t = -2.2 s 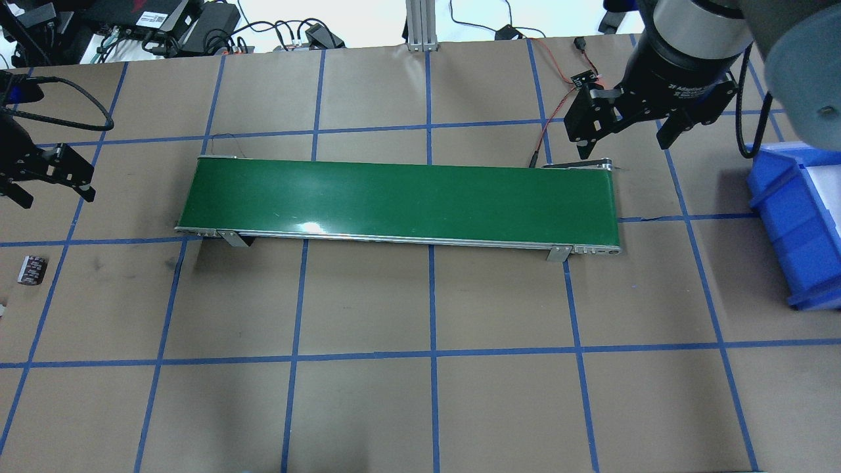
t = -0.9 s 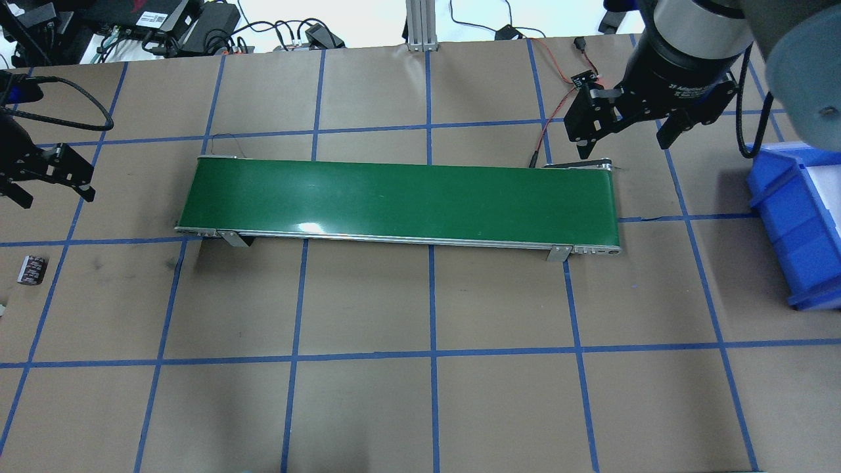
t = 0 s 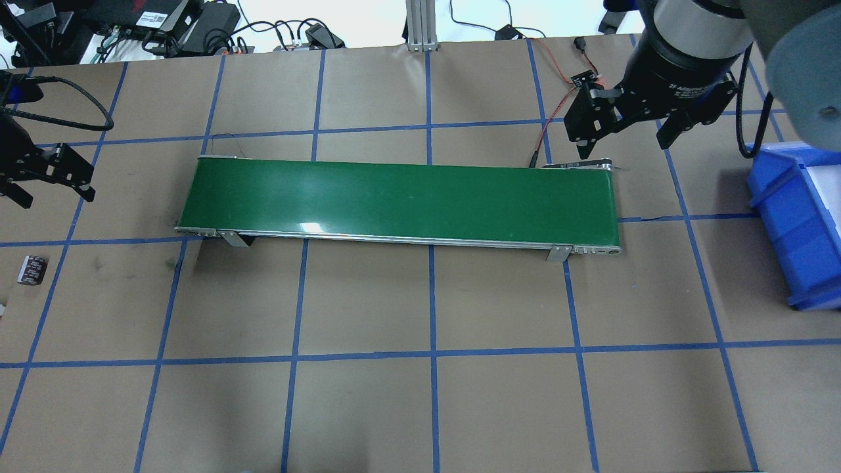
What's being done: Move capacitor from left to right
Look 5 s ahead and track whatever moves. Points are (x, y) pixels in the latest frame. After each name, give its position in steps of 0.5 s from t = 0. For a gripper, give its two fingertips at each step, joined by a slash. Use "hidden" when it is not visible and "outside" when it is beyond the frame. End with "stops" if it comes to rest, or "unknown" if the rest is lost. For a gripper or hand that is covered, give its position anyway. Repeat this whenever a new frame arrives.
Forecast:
left gripper: (28, 206)/(92, 200) (25, 212)/(88, 205) (18, 218)/(80, 212) (6, 233)/(55, 228) (0, 252)/(37, 247) (0, 261)/(39, 256) (0, 264)/(42, 259) (2, 264)/(51, 260) (6, 265)/(55, 262) (9, 268)/(57, 264) (12, 272)/(57, 268)

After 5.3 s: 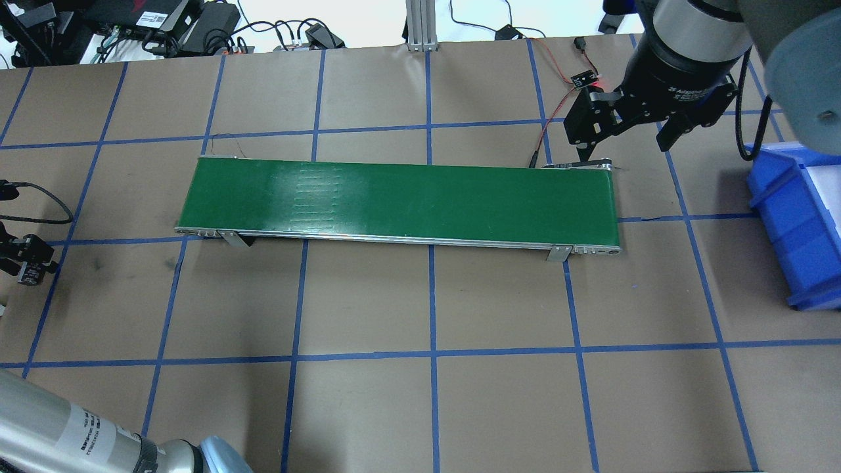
black cylindrical capacitor: (33, 271) (35, 270) (60, 245) (86, 219) (124, 198) (180, 191) (201, 191) (211, 191) (223, 187) (231, 187) (249, 188)
left gripper: (14, 275)/(57, 271) (27, 276)/(44, 273) (52, 249)/(70, 246) (78, 223)/(97, 220) (117, 202)/(136, 198) (172, 194)/(191, 191) (192, 195)/(211, 192) (202, 195)/(221, 192) (213, 191)/(233, 188) (218, 184)/(251, 181) (210, 174)/(258, 172)

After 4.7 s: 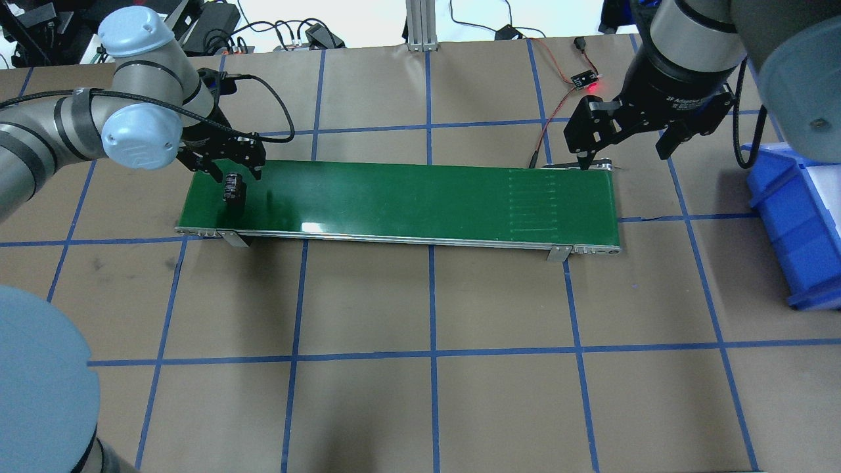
black cylindrical capacitor: (233, 188) (258, 188) (284, 189) (308, 190) (332, 191) (357, 192) (378, 193) (404, 194) (431, 195) (455, 196) (480, 197)
left gripper: (218, 180)/(259, 177) (204, 171)/(257, 169) (190, 162)/(256, 160) (175, 154)/(247, 153) stops
right gripper: (585, 168)/(662, 159) (570, 164)/(641, 155) (555, 160)/(620, 150) (534, 164)/(589, 160) (526, 179)/(576, 182) (527, 186)/(574, 191) (527, 188)/(574, 194) (527, 192)/(574, 198) stops

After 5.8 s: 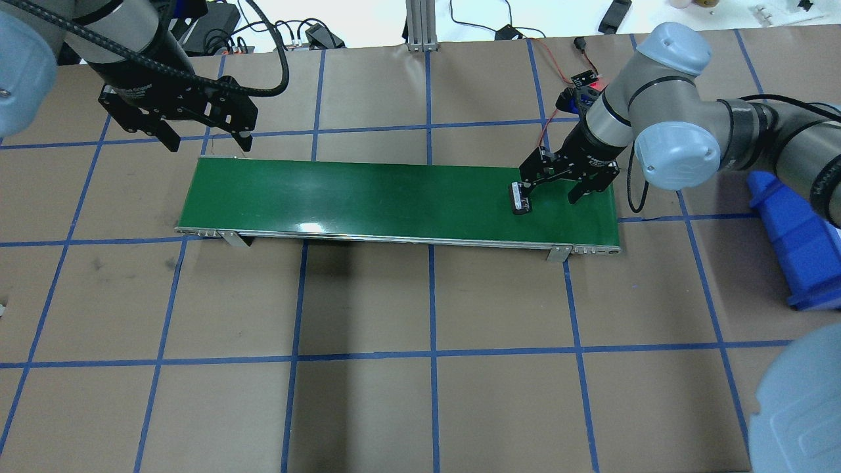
black cylindrical capacitor: (519, 198) (534, 200) (549, 202) (557, 188) hidden hidden hidden hidden hidden hidden hidden
right gripper: (524, 196)/(572, 202) (532, 198)/(565, 204) (540, 201)/(559, 205) (548, 187)/(566, 191) outside outside outside outside outside outside outside

